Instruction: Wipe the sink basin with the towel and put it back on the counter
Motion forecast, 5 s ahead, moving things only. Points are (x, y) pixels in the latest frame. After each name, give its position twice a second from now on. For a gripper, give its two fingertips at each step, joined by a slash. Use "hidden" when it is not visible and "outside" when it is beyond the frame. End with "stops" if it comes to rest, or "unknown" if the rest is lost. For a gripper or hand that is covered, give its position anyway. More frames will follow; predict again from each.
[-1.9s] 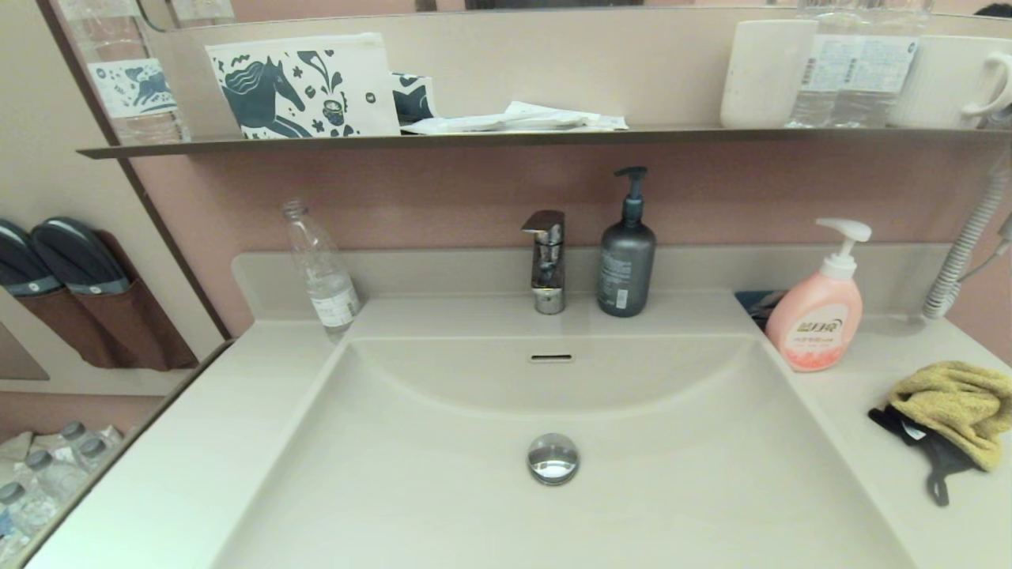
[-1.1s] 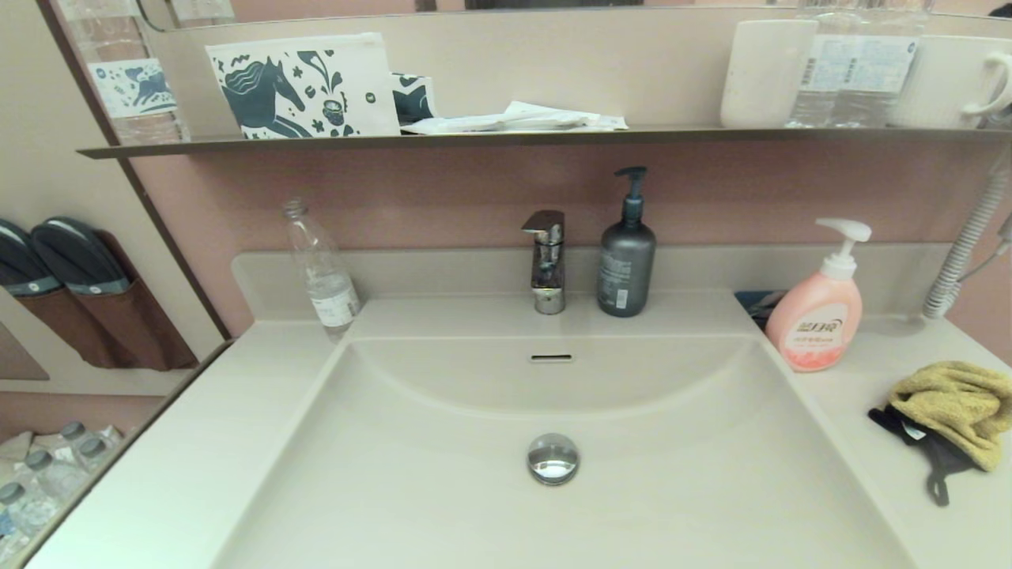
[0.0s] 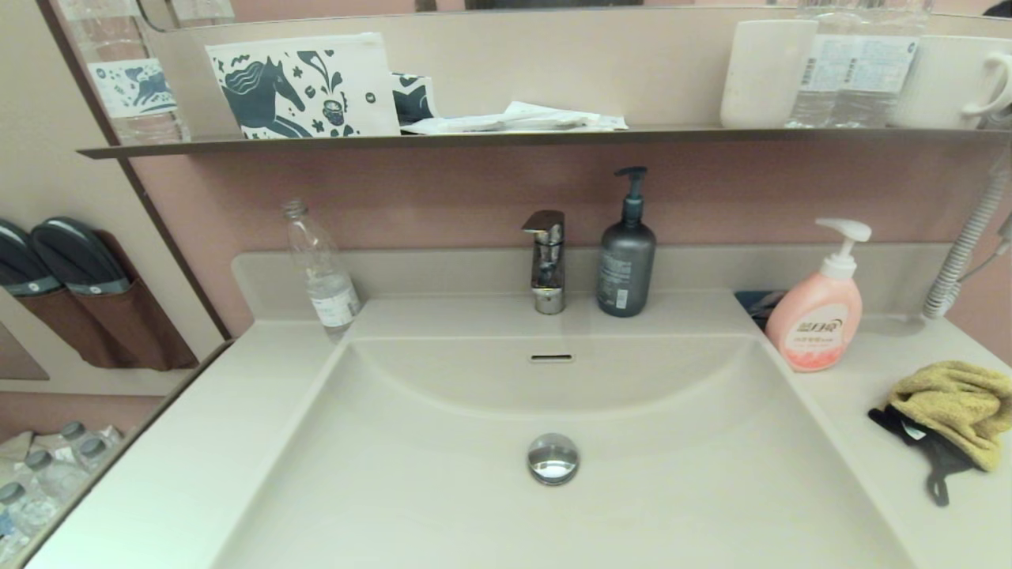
robot's left gripper: outside outside (44, 564)/(46, 564) (107, 449)/(109, 449) (226, 383)/(227, 384) (316, 319)/(318, 319) (392, 280)/(393, 281) (448, 277)/(449, 277) (476, 244)/(477, 245) (500, 242)/(502, 243) (516, 236)/(517, 237)

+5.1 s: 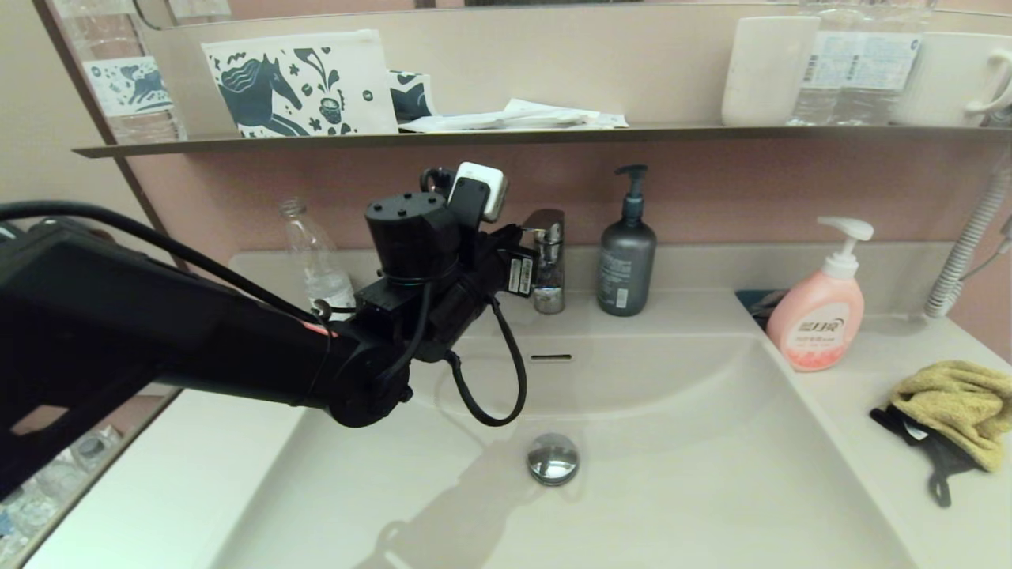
robot's left gripper: (517, 232)/(518, 232) (526, 244)/(527, 245) (539, 229)/(540, 229) (536, 214)/(537, 214) (528, 226)/(529, 227) (534, 231)/(535, 232) (539, 213)/(540, 213) (532, 217)/(533, 218) (514, 199)/(516, 200) (533, 178)/(535, 179) (546, 191)/(548, 191)

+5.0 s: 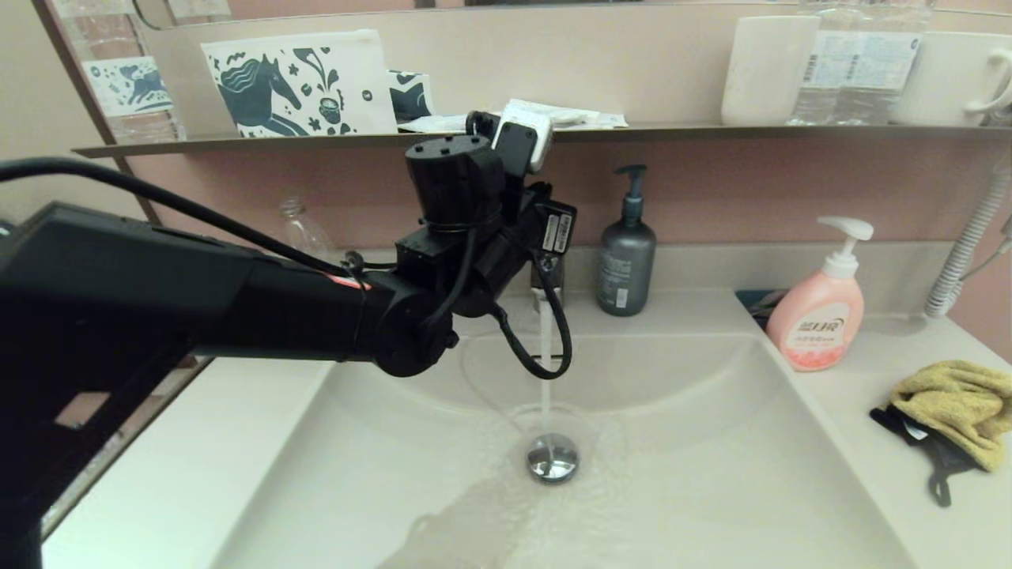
robot's left gripper: (546, 191)/(548, 191) (541, 211)/(542, 212) (536, 219)/(537, 220) (468, 220)/(470, 220) (348, 259)/(350, 259) (115, 286)/(118, 286) outside outside outside outside outside

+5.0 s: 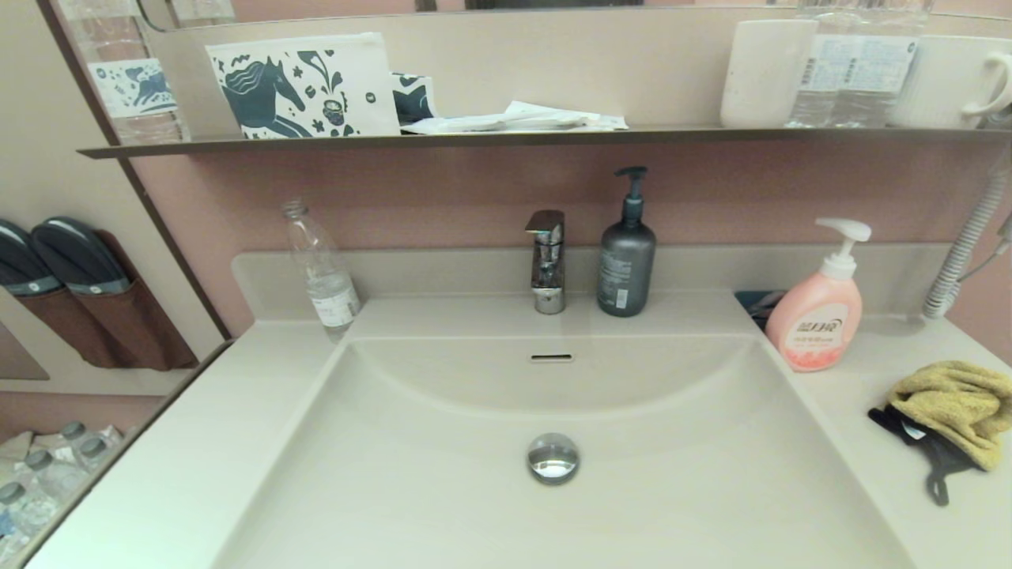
robot's right gripper: outside outside outside outside outside outside outside outside outside (997, 393)/outside (961, 390)/outside

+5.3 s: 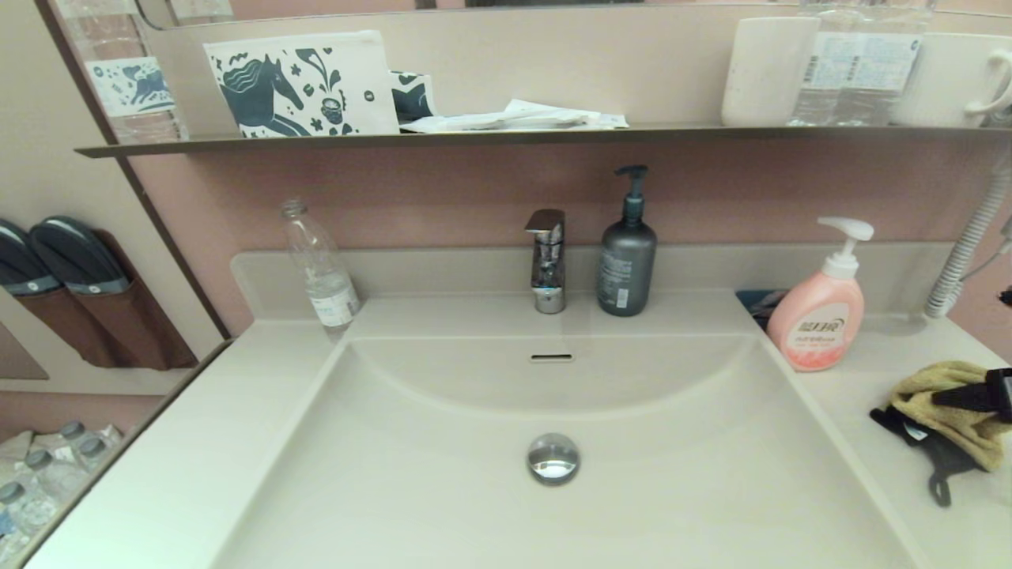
yellow and gray towel: (950, 419) (951, 422) (949, 422) (923, 403) (843, 365) (711, 357) (563, 410) (416, 467) (387, 517) (411, 526) (464, 516)
robot's right gripper: (924, 393)/(1004, 387) (913, 396)/(963, 391) (949, 405)/(954, 405) (944, 360)/(949, 361) (869, 306)/(874, 307) (696, 289)/(702, 290) (533, 367)/(539, 368) (394, 412)/(399, 412) (363, 464)/(368, 464) (407, 497)/(412, 496) (459, 505)/(463, 504)

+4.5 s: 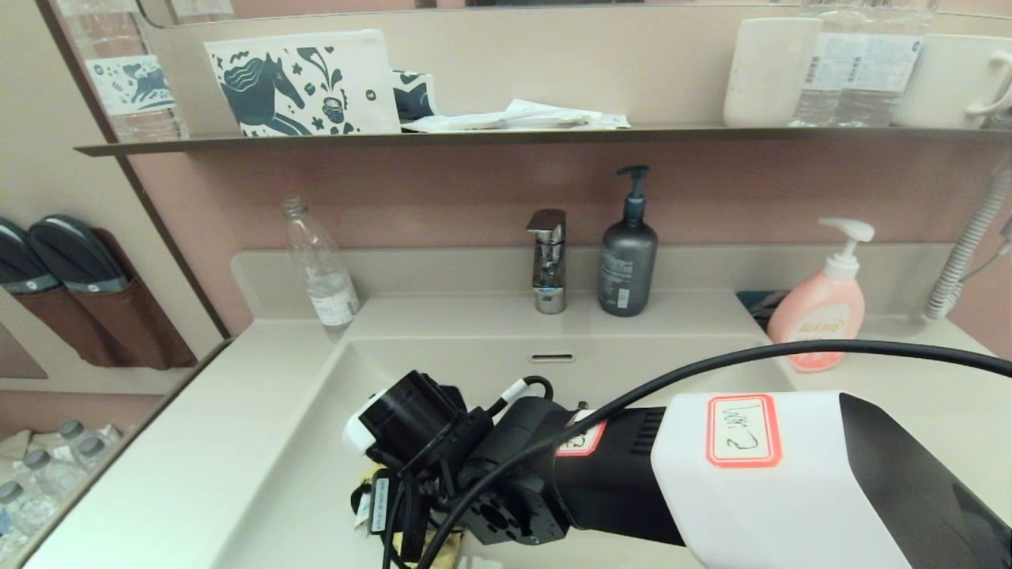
yellow and gray towel: (408, 526) (460, 517) (511, 509) (551, 510) (583, 520) (612, 527) (649, 526) (674, 520) (677, 520) (655, 531) (582, 543)
robot's right gripper: (405, 496)/(410, 495) (455, 504)/(460, 503) (530, 511)/(535, 510) (587, 522)/(591, 521) (609, 537)/(614, 536) (650, 539)/(654, 538) (681, 530)/(686, 529) (706, 511)/(711, 510) (717, 500)/(722, 499) (640, 522)/(645, 522) (552, 537)/(557, 537)

